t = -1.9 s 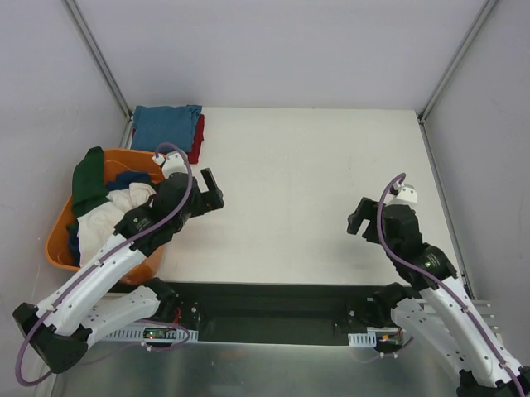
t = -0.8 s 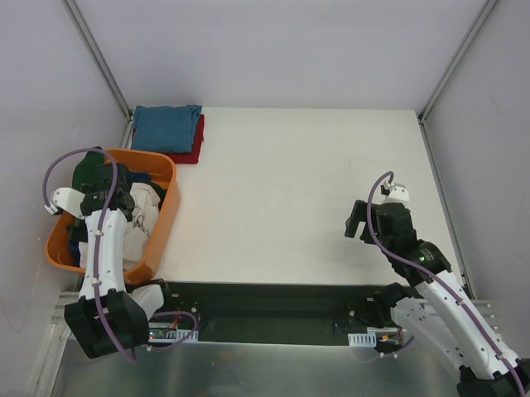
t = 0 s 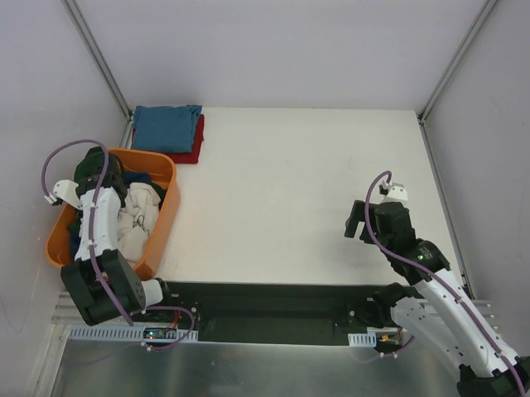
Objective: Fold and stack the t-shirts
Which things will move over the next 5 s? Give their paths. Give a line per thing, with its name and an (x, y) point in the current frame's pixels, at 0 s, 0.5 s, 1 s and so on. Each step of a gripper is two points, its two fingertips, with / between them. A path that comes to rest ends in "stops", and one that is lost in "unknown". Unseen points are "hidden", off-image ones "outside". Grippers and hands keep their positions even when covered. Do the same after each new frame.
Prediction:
white and green Charlie Brown t-shirt: (113, 208) (117, 207) (123, 174) (182, 144) (251, 172) (308, 202) (311, 203) (311, 203) (311, 203) (311, 203) (293, 205)
robot's left gripper: (102, 221)/(102, 220) (93, 183)/(94, 182) (94, 119)/(95, 118) (183, 84)/(184, 84) (303, 128)/(303, 128) (335, 182)/(359, 187) (275, 199)/(301, 201) (274, 218)/(293, 216) (290, 223)/(297, 221) (290, 219)/(291, 219) (231, 201)/(231, 200)
robot's right gripper: (348, 222)/(377, 226) (348, 221)/(378, 226) (349, 221)/(378, 225) (351, 219)/(380, 225) (365, 220)/(394, 230) (385, 223)/(413, 240) stops

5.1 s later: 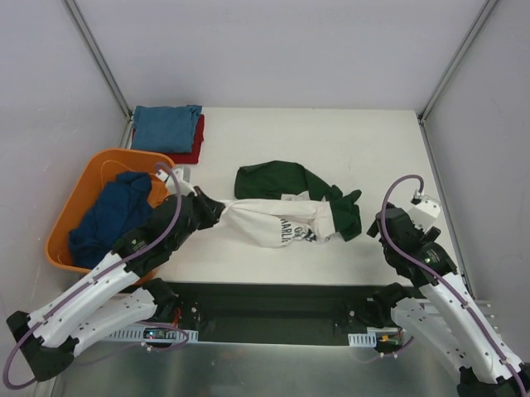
white and green Charlie Brown t-shirt: (291, 205) (280, 209) (280, 209) (280, 209) (284, 204) (283, 179) (310, 204) (291, 228) (282, 240) stops
robot's left gripper: (222, 204)/(223, 204) (200, 223)/(201, 222) (201, 224)/(202, 224) (201, 224)/(202, 224) (195, 203)/(196, 202) (144, 151)/(145, 152) (155, 108)/(156, 109) (211, 109)/(240, 107) (220, 142)/(250, 140) (219, 212)/(248, 209) (222, 219)/(250, 215)
robot's right gripper: (381, 225)/(410, 241) (358, 219)/(388, 231) (344, 188)/(367, 202) (345, 195)/(353, 201) (365, 176)/(366, 177) (467, 116)/(467, 116) outside (370, 87)/(378, 87) (354, 152)/(384, 156) (337, 225)/(364, 233) (336, 214)/(361, 224)

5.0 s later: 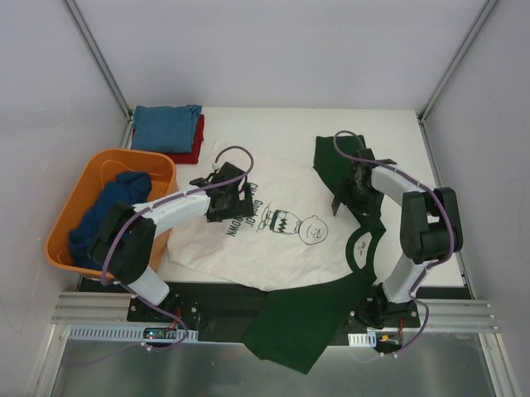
white and green Charlie Brown t-shirt: (282, 240) (292, 224) (300, 203) (303, 196) stops
robot's left gripper: (223, 219)/(250, 215) (241, 211)/(267, 206) (257, 193)/(281, 185) (260, 176)/(284, 169) (219, 230)/(244, 220) (216, 239)/(228, 233) (229, 216)/(229, 215) (226, 204)/(246, 198) (216, 199)/(236, 193) (221, 193)/(237, 190) (225, 197)/(226, 197)
robot's right gripper: (336, 214)/(361, 223) (345, 196)/(369, 206) (350, 159)/(372, 170) (356, 134)/(376, 145) (349, 193)/(374, 203) (353, 218)/(380, 228) (357, 220)/(384, 230) (359, 222)/(387, 232) stops

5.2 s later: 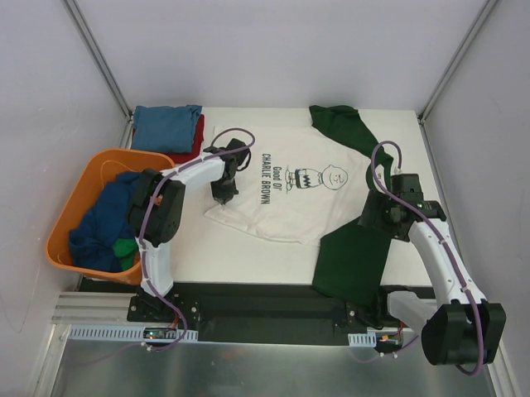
white and green Charlie Brown t-shirt: (304, 195) (304, 195) (304, 195) (304, 195) (304, 195) (304, 195) (303, 197) (300, 197) (299, 190) (301, 183) (301, 177)
robot's left gripper: (221, 202)/(222, 202) (207, 216)/(207, 215) (208, 219)/(209, 219) (208, 219)/(209, 219) (208, 218)/(209, 218) (208, 218)/(209, 218) (205, 222)/(205, 222) (203, 244)/(204, 243) (206, 223)/(207, 223) (203, 208)/(203, 208) (201, 199)/(202, 199)
robot's right gripper: (362, 225)/(390, 235) (350, 249)/(377, 262) (340, 276)/(369, 286) (339, 287)/(363, 294) (337, 292)/(355, 296) (344, 295)/(347, 296) (353, 287)/(353, 287) (356, 290)/(357, 290) (357, 229)/(358, 229) (355, 186)/(355, 186) (359, 168)/(359, 168)

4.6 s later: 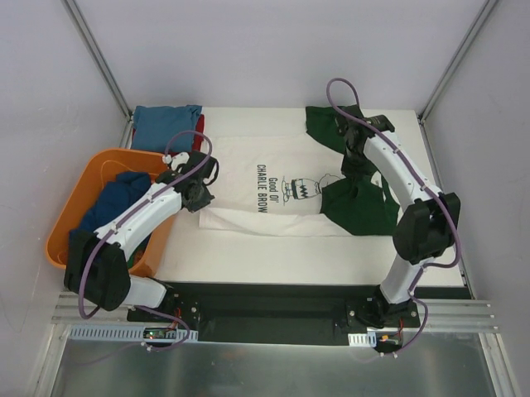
white and green Charlie Brown t-shirt: (301, 181) (301, 176) (301, 176) (301, 176) (301, 176) (301, 173) (301, 174) (304, 181) (309, 202) (308, 223) (306, 225)
robot's left gripper: (201, 204)/(202, 204) (200, 197)/(201, 197) (195, 193)/(212, 185) (206, 184)/(233, 172) (218, 211)/(244, 200) (213, 227)/(239, 217) (217, 216)/(243, 205) (227, 211)/(252, 201) (224, 247)/(251, 238) (222, 267)/(248, 255) (224, 248)/(252, 238)
robot's right gripper: (356, 181)/(356, 181) (358, 165)/(358, 165) (347, 154)/(351, 155) (335, 166)/(362, 171) (317, 176)/(341, 183) (329, 130)/(351, 140) (338, 154)/(363, 163) (331, 196)/(355, 205) (340, 240)/(364, 254) (348, 254)/(374, 269) (358, 219)/(386, 231)

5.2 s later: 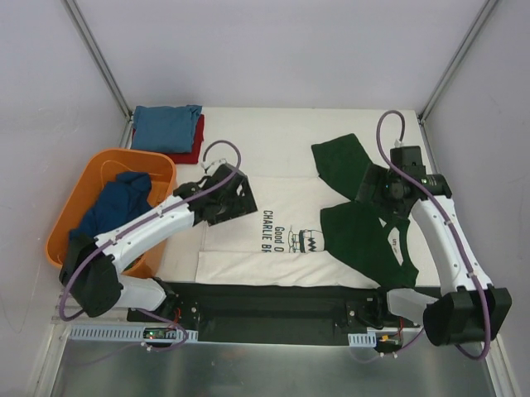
robot's left gripper: (225, 218)/(253, 208) (215, 177)/(241, 169) (208, 174)/(234, 167) (208, 178)/(232, 171) (206, 178)/(231, 170) (206, 178)/(231, 170) (206, 177)/(230, 169) (205, 175)/(225, 167) (211, 174)/(218, 171) (212, 178)/(212, 178) (209, 182)/(210, 182)
robot's right gripper: (359, 200)/(387, 210) (349, 145)/(376, 150) (335, 137)/(359, 140) (331, 140)/(354, 142) (337, 139)/(360, 143) (342, 142)/(358, 149) (347, 151)/(349, 151) (344, 148)/(344, 148) (339, 145)/(339, 145) (344, 142)/(344, 142) (349, 154)/(349, 154)

